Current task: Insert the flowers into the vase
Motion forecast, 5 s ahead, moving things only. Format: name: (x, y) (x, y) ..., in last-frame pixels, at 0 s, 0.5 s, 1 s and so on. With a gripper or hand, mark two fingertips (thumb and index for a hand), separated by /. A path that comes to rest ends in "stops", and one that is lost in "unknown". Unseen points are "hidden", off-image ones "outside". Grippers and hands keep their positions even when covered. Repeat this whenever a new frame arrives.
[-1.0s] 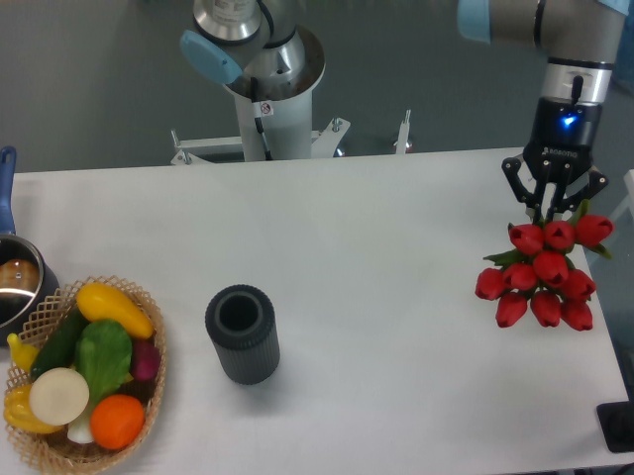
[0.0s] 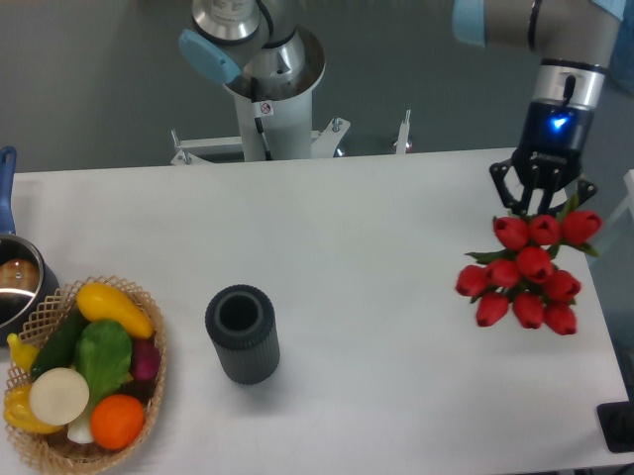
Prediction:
red tulip bouquet: (530, 268) (460, 259) (390, 249) (294, 239) (205, 225) (180, 220) (174, 218) (186, 232) (203, 249) (218, 264) (229, 271)
human hand: outside outside outside outside outside outside outside outside (221, 426)/(244, 433) (221, 460)/(232, 466) (216, 466)/(227, 471)
gripper: (529, 244)/(521, 242) (474, 268)/(466, 265) (405, 279)/(397, 274) (315, 287)/(308, 281) (235, 282)/(230, 276) (203, 278)/(199, 272) (200, 276)/(195, 269) (214, 284)/(210, 277) (226, 297)/(221, 291) (237, 306)/(232, 300) (245, 309)/(240, 302)

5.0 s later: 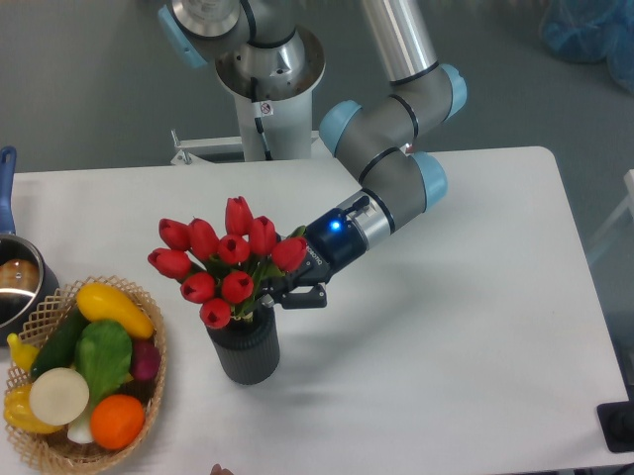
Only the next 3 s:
red tulip bouquet: (229, 271) (225, 284) (221, 297) (225, 291) (217, 287) (203, 300) (270, 327)
dark ribbed cylindrical vase: (243, 334) (244, 335) (244, 336) (245, 336) (243, 334) (236, 337) (287, 363)
human hand: (216, 466)/(227, 471) (212, 462)/(222, 460) (209, 459)/(217, 449) (227, 401)/(261, 397) (208, 370)/(284, 330) (214, 373)/(269, 325) (270, 399)/(321, 340)
gripper: (245, 309)/(240, 302) (241, 313)/(236, 305) (241, 318)/(232, 305) (258, 326)/(233, 292) (311, 313)/(270, 271) (427, 261)/(370, 234) (577, 204)/(507, 194)

